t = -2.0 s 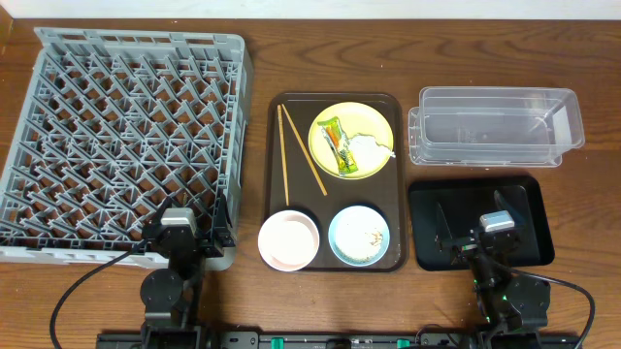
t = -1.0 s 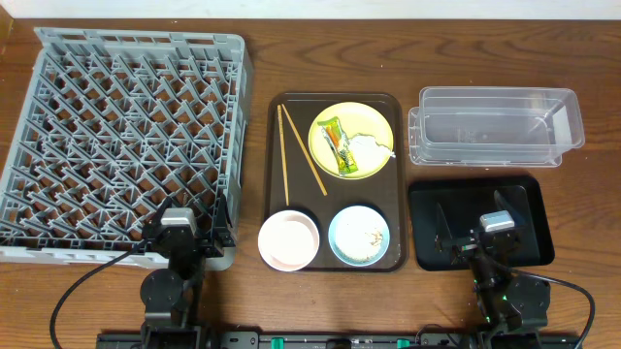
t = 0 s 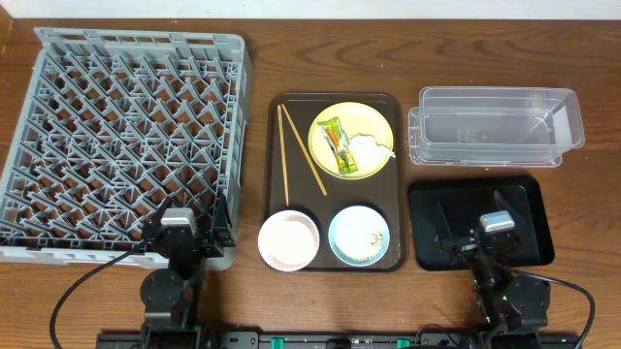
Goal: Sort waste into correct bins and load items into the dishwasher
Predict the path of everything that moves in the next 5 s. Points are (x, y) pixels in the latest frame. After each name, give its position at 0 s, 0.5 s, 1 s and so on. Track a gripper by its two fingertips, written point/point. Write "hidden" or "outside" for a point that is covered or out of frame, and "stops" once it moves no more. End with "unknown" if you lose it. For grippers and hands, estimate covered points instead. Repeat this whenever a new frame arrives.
crumpled white napkin: (369, 150) (369, 150) (369, 150) (369, 150) (369, 150) (369, 150) hidden (422, 86) (475, 118) (461, 137) (460, 132)
left gripper: (167, 198)/(221, 196) (175, 195)/(230, 197) (175, 179)/(235, 181) (174, 167)/(237, 168) (175, 165)/(238, 165) stops
right gripper: (439, 204)/(496, 191) (428, 208)/(485, 186) (421, 184)/(477, 157) (403, 164)/(451, 140) (379, 157)/(414, 142) (360, 153)/(383, 145) (373, 144)/(384, 139) (421, 94)/(427, 89) (468, 117)/(475, 113) (427, 109)/(450, 87) (330, 150)/(350, 142)

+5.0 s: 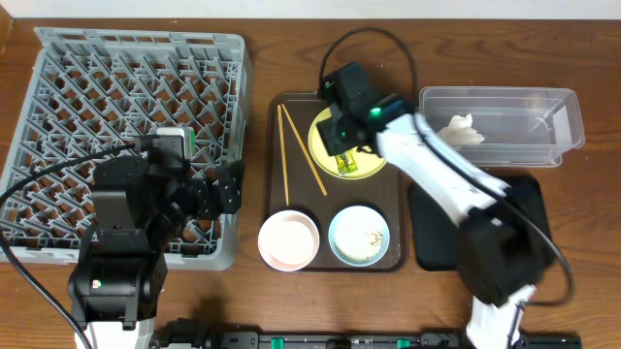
green-yellow snack wrapper: (338, 145) (391, 125) (439, 114) (458, 133) (455, 127) hidden hidden (454, 124) stops
light blue bowl: (359, 236) (359, 236) (359, 236) (359, 236) (359, 236) (359, 236) (359, 236) (359, 236) (360, 234) (369, 220) (379, 206)
rice and food scraps: (361, 238) (361, 238) (361, 238) (361, 238) (361, 238) (361, 238) (361, 238) (361, 238) (362, 236) (370, 223) hidden
right gripper: (330, 150)/(350, 142) (385, 125)/(399, 119) (435, 108)/(442, 105) (454, 117)/(464, 124) (456, 103)/(475, 126) (411, 134)/(429, 144) (361, 180)/(383, 181) (336, 233)/(355, 224) (340, 240)/(356, 232) (360, 225)/(370, 219) (362, 218)/(375, 212)

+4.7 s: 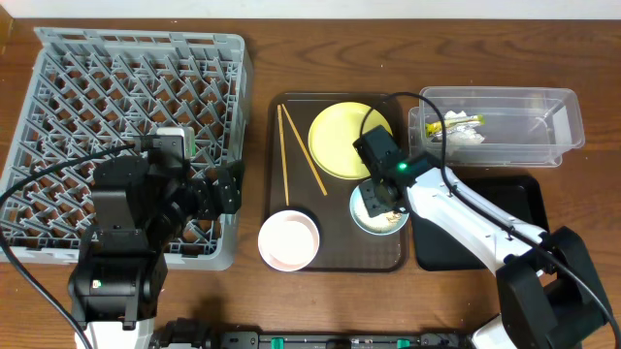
light blue bowl: (379, 207) (379, 205) (379, 205) (400, 200) (428, 191) (440, 197) (448, 196) (454, 190) (453, 190) (446, 190) (442, 189)
rice and food scraps: (380, 209) hidden hidden hidden (436, 200) (452, 214) (458, 223) stops
right gripper: (370, 212)/(380, 207) (355, 223)/(370, 215) (344, 232)/(363, 221) (374, 204)/(388, 203) (411, 176)/(421, 182) (432, 184)/(440, 190) (445, 186)/(452, 194) (454, 181)/(460, 191) (452, 182)/(458, 191) (445, 182)/(451, 191) (440, 181)/(446, 191)

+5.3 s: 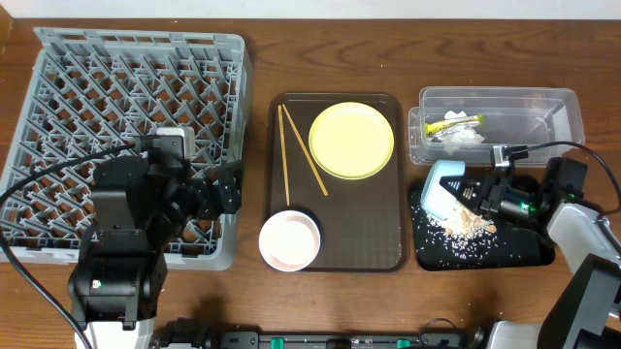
light blue bowl: (442, 189) (415, 178) (363, 127) (371, 139) (366, 182) (360, 208) stops
white cup: (289, 240) (289, 240) (289, 240) (289, 240) (289, 240) (289, 240) (289, 240) (289, 240) (289, 240) (292, 237) (309, 215)
left gripper: (177, 163)/(239, 163) (177, 163)/(239, 163) (177, 163)/(239, 163) (177, 163)/(239, 163) (177, 163)/(239, 163) (177, 163)/(239, 163) (177, 163)/(239, 163) (177, 163)/(239, 163) (177, 165)/(239, 166) (179, 172)/(239, 176) (198, 168)/(248, 177)
right gripper: (440, 180)/(446, 190) (407, 175)/(416, 181) (345, 148)/(356, 146) (347, 163)/(358, 157) (339, 201)/(350, 194) (331, 226)/(346, 218) (334, 205)/(353, 199) (331, 197)/(353, 192) (322, 215)/(341, 211) (307, 234)/(319, 239) (319, 209)/(329, 212)

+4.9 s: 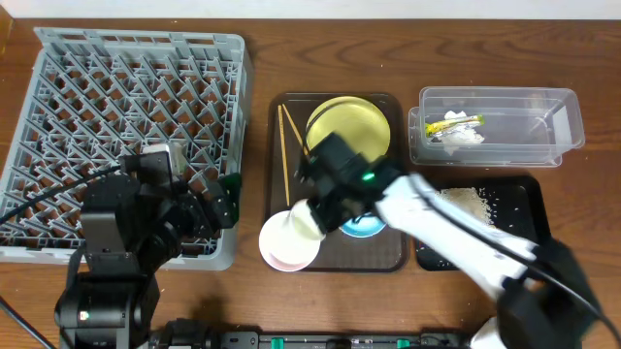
white cup: (306, 223) (321, 181) (316, 188) (310, 195) (310, 194) (280, 171) hidden hidden hidden (117, 233) (117, 233)
left gripper: (182, 171)/(238, 176) (262, 156)/(289, 179) (277, 172)/(297, 204) (286, 182)/(302, 217) (288, 183)/(304, 214) (261, 162)/(280, 186) (199, 165)/(221, 184) (128, 193)/(151, 210) (102, 200)/(128, 212) (97, 184)/(127, 197) (122, 153)/(167, 170)
right gripper: (314, 219)/(325, 226) (337, 169)/(345, 157) (336, 172)/(337, 158) (333, 177)/(329, 161) (336, 182)/(315, 157) (353, 160)/(349, 137) (357, 153)/(371, 136) (347, 168)/(364, 153) (343, 174)/(361, 160) (343, 174)/(361, 160) (342, 165)/(359, 151)

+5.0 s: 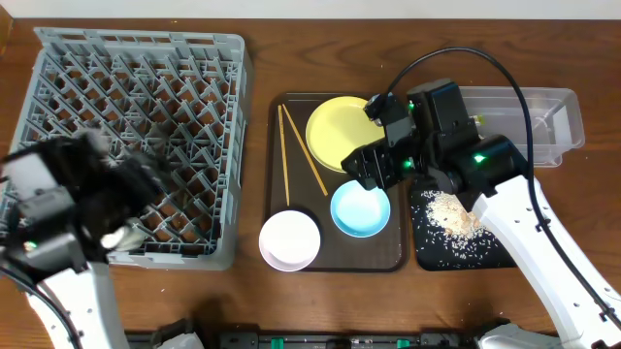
left gripper: (122, 153)/(167, 170) (177, 189)/(231, 192) (177, 189)/(231, 192) (177, 189)/(231, 192) (177, 189)/(231, 192) (177, 189)/(231, 192) (177, 189)/(231, 192) (179, 182)/(234, 185) (181, 173)/(239, 176) (210, 172)/(258, 175) (246, 173)/(280, 176)
right gripper: (342, 165)/(359, 151) (338, 155)/(356, 143) (338, 155)/(356, 143) (349, 153)/(375, 145) (388, 172)/(429, 162) (435, 198)/(491, 183) (439, 200)/(495, 188) stops

